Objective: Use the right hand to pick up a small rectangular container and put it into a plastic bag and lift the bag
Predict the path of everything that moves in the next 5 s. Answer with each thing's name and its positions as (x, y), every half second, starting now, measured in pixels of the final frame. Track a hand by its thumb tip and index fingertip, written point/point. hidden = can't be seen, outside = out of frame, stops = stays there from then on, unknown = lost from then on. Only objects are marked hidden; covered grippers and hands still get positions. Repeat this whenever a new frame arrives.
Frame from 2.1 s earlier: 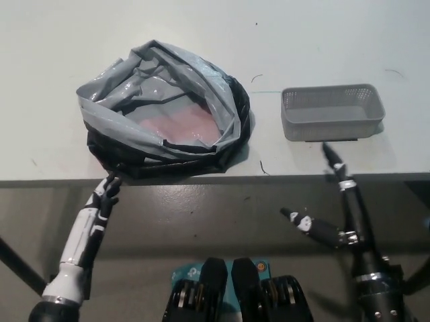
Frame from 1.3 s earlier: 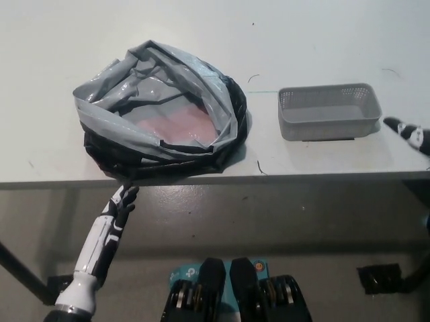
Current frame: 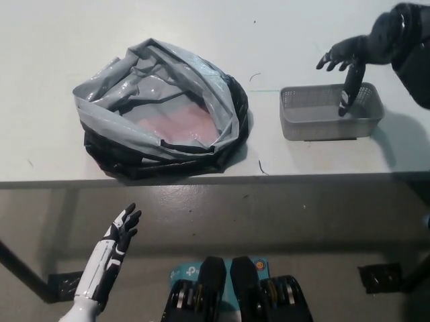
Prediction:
left hand: (127, 233)/(134, 204) (136, 234)/(138, 203) (139, 235)/(140, 202) (140, 235)/(141, 202) (141, 235)/(142, 202) (143, 235)/(143, 201) (145, 235)/(144, 201) stops
right hand: (341, 115)/(317, 68) (341, 107)/(316, 63) (343, 117)/(320, 71) (327, 112)/(308, 61) (331, 114)/(314, 64) (331, 106)/(315, 55) (330, 98)/(314, 48) (335, 108)/(317, 62) (341, 123)/(320, 81) (341, 130)/(316, 89) (339, 127)/(314, 87)

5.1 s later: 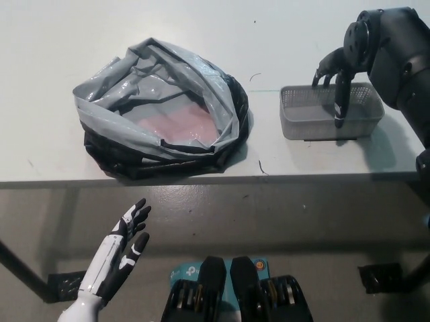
small grey perforated basket: (332, 111) (332, 111) (332, 111) (331, 109) (330, 106) (330, 105) (328, 103) (326, 100) (325, 78) (291, 30) (204, 15)
right hand: (339, 127)/(313, 87) (340, 123)/(315, 82) (340, 125)/(316, 84) (338, 127)/(315, 84) (336, 126)/(315, 82) (335, 125)/(315, 82) (325, 126)/(310, 82) (310, 121)/(306, 79) (298, 99)/(301, 53) (275, 40)/(276, 20) (182, 8)/(189, 0)

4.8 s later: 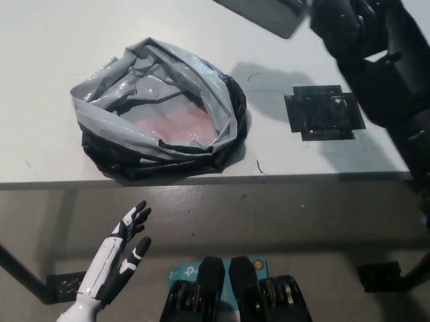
small grey perforated basket: (265, 0) (113, 38) (148, 85) (159, 108) (164, 118) (164, 118) (163, 119) (163, 119) (169, 115) (190, 101) (181, 89)
black and grey plastic bag: (163, 111) (163, 111) (163, 111) (163, 111) (163, 111) (163, 111) (163, 111) (163, 111) (166, 111) (183, 105) (178, 89)
left hand: (148, 237)/(145, 201) (153, 239)/(148, 202) (157, 235)/(153, 197) (158, 233)/(154, 195) (158, 230)/(155, 193) (158, 229)/(155, 192) (159, 229)/(156, 192) (161, 229)/(157, 190) (161, 229)/(157, 190) (161, 229)/(157, 191) (165, 224)/(157, 185)
right hand: (259, 0)/(259, 0) (67, 21)/(84, 0) (111, 72)/(106, 32) (131, 93)/(121, 36) (141, 86)/(126, 24) (157, 58)/(143, 0) (192, 54)/(189, 0) (187, 89)/(192, 21) (216, 113)/(224, 62) (245, 112)/(253, 74) (223, 52)/(235, 17)

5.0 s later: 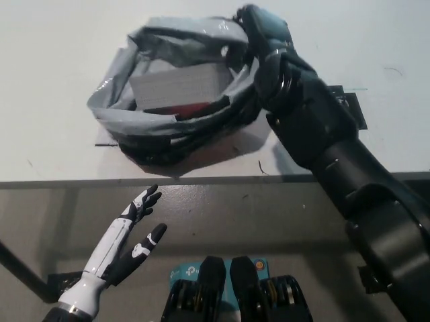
small grey perforated basket: (181, 89) (171, 70) (159, 59) (168, 21) hidden hidden hidden (167, 95) (166, 98) (173, 100) (180, 100)
black and grey plastic bag: (178, 89) (175, 72) (163, 66) (167, 34) (153, 7) hidden (129, 14) (155, 77) (164, 103) (171, 101) (177, 101)
left hand: (165, 224)/(157, 185) (169, 225)/(158, 184) (171, 225)/(159, 184) (171, 225)/(159, 185) (172, 228)/(161, 188) (175, 229)/(164, 188) (179, 228)/(170, 186) (184, 225)/(175, 182) (186, 224)/(177, 182) stops
right hand: (223, 52)/(235, 17) (204, 5)/(225, 0) (216, 0)/(234, 0) (239, 0)/(254, 0) outside outside outside (232, 78)/(250, 77) (231, 82)/(256, 66) (232, 51)/(259, 24) outside

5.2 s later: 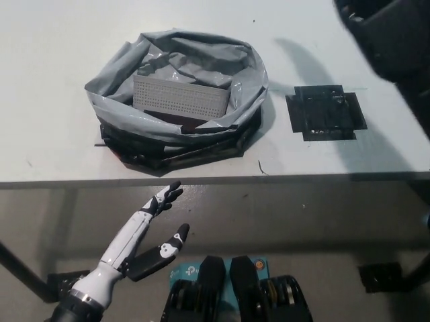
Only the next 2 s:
left hand: (187, 224)/(180, 182) (193, 205)/(180, 166) (193, 183)/(176, 146) (182, 210)/(172, 173) (174, 250)/(166, 215)
right hand: outside outside (291, 155)/(317, 58) (281, 259)/(307, 183) (277, 300)/(304, 226)

